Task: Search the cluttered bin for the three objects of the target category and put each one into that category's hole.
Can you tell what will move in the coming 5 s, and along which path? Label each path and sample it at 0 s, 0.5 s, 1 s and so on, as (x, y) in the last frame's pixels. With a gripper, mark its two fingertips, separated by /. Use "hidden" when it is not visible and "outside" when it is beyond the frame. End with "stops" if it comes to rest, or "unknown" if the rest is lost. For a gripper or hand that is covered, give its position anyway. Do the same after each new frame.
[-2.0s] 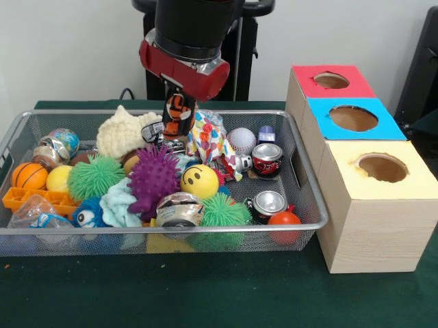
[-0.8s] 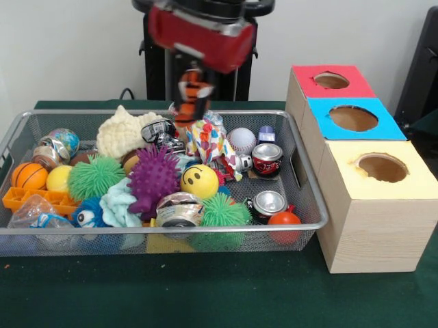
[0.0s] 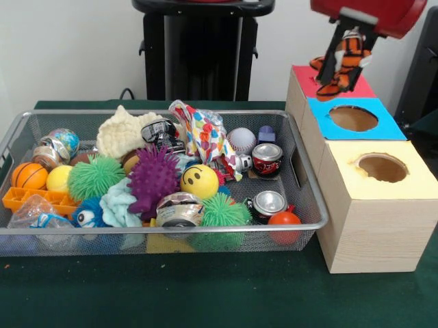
orange striped plush toy: (344, 66) (352, 40) (357, 33) (361, 51) (363, 65) (361, 68) (361, 67) (366, 60) (381, 42) (369, 42) (350, 52)
gripper: (334, 84)/(327, 82) (342, 58)/(336, 56) (348, 48)/(342, 46) (354, 69)/(348, 67) (355, 83)/(349, 81) (354, 84)/(349, 83) (351, 88)/(346, 87) (359, 77)/(354, 75) (375, 58)/(370, 57) (360, 59)/(355, 58) (345, 68)/(340, 67)

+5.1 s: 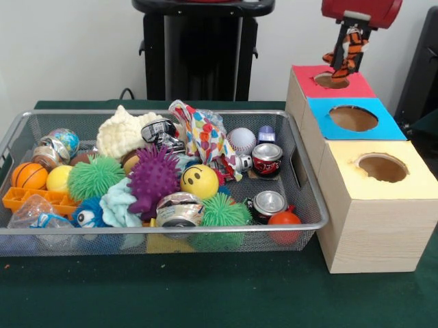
orange striped plush toy: (348, 53) (335, 73) (326, 92) (320, 88) (326, 75) (335, 64) (334, 61) (328, 58) (333, 59) (335, 67) (335, 77)
gripper: (341, 71)/(337, 70) (328, 89)/(323, 88) (321, 108)/(316, 107) (314, 101)/(310, 100) (322, 86)/(318, 85) (337, 75)/(332, 74) (327, 72)/(323, 71) (324, 72)/(320, 71) (332, 69)/(328, 68) (331, 82)/(327, 81) (329, 96)/(325, 95)

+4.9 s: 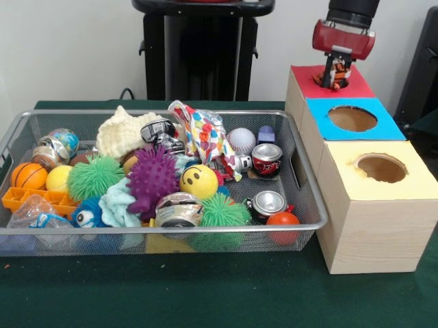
orange striped plush toy: (335, 77) hidden hidden hidden hidden hidden (328, 91) (333, 82) stops
gripper: (330, 92)/(326, 91) (317, 116)/(313, 115) (318, 116)/(314, 116) (319, 116)/(314, 115) (321, 116)/(315, 115) (319, 115)/(313, 113) (324, 108)/(314, 105) (330, 101)/(318, 98) stops

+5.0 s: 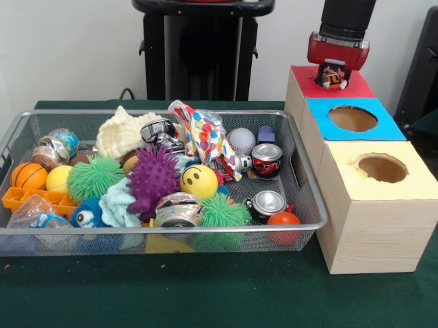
orange striped plush toy: (333, 84) (333, 84) (334, 77) (336, 72) (336, 72) (335, 72) (334, 72) hidden hidden hidden hidden
gripper: (331, 103)/(317, 100) (331, 103)/(317, 100) (333, 96)/(319, 94) (335, 89)/(320, 86) (335, 89)/(320, 86) (336, 87)/(318, 83) (342, 80)/(320, 76) (351, 77)/(327, 73) (349, 76)/(325, 73) (353, 75)/(328, 72) (358, 74)/(333, 71)

